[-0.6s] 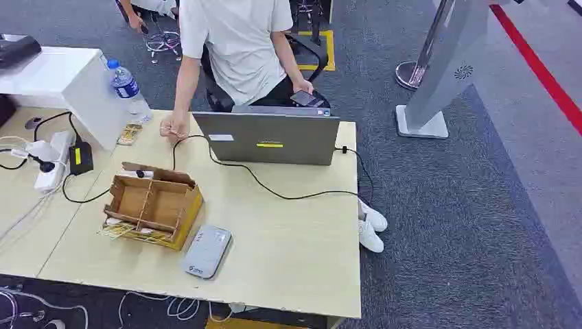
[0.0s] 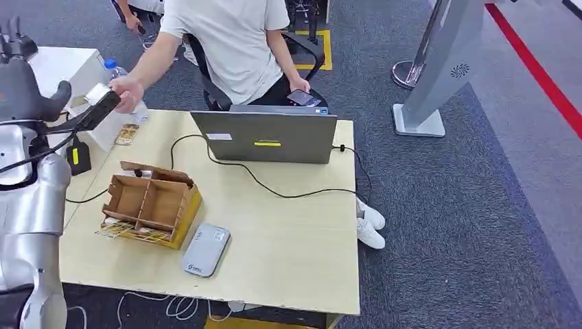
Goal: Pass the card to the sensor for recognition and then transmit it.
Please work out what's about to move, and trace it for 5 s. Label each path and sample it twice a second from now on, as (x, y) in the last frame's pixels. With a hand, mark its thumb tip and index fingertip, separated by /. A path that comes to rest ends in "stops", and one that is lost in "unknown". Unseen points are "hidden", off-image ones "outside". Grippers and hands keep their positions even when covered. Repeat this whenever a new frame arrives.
yellow printed card: hidden hidden (120, 75) (127, 79) (158, 99) (207, 163) (201, 194) (195, 224) hidden (210, 138) (197, 133)
black smartphone: (304, 98) (304, 98) (304, 98) (303, 94) (293, 77) (281, 78) (281, 78) (281, 78) (280, 78) (282, 75) (282, 72)
left robot hand: (65, 85)/(17, 18) (83, 83)/(54, 39) (101, 81)/(90, 59) (117, 83)/(114, 71) (147, 104)/(145, 94) (194, 171)/(196, 162) (195, 201)/(199, 195) (195, 232)/(203, 227) (202, 236)/(208, 231) (192, 151)/(195, 140) (182, 164)/(186, 141)
human hand on the left: (113, 87)/(110, 94) (114, 80)/(114, 88) (114, 74)/(118, 81) (127, 73)/(129, 81) (186, 73)/(189, 81) (270, 78)/(277, 90) (271, 76)/(279, 90) (272, 73)/(282, 90) (272, 73)/(282, 90) (256, 71)/(263, 84) (230, 87)/(229, 98)
human hand on the right: (308, 91)/(298, 96) (309, 91)/(299, 96) (309, 90)/(299, 96) (308, 86)/(298, 92) (300, 70)/(290, 77) (290, 72)/(279, 77) (290, 72)/(279, 77) (289, 72)/(278, 77) (289, 72)/(278, 77) (288, 67)/(277, 75) (288, 65)/(277, 72)

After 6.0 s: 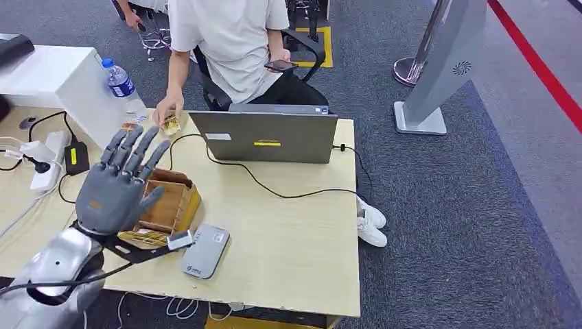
yellow printed card: (171, 124) (179, 128) (183, 130) (183, 130) (184, 130) (186, 130) (186, 130) (186, 130) (186, 130) (182, 130) (181, 130)
yellow printed card: (148, 236) (148, 236) (148, 236) (148, 236) (151, 229) (154, 222) (147, 193) (125, 128) (120, 81) (169, 98) (178, 113)
left robot hand: (162, 189)/(167, 143) (144, 244)/(161, 197) (139, 261)/(158, 212) (142, 252)/(156, 201) (141, 242)/(152, 206) (141, 232)/(148, 211) (135, 200)/(138, 187) (120, 135)/(119, 118) (108, 97)/(95, 70) (110, 152)/(57, 96) outside
human hand on the left: (177, 119)/(161, 126) (185, 122)/(169, 130) (188, 123)/(173, 132) (187, 123)/(173, 132) (188, 122)/(177, 131) (188, 122)/(180, 130) (172, 113)/(168, 121) (133, 91)/(130, 99) (112, 77)/(114, 86) (157, 93)/(170, 106) (169, 110)/(181, 120)

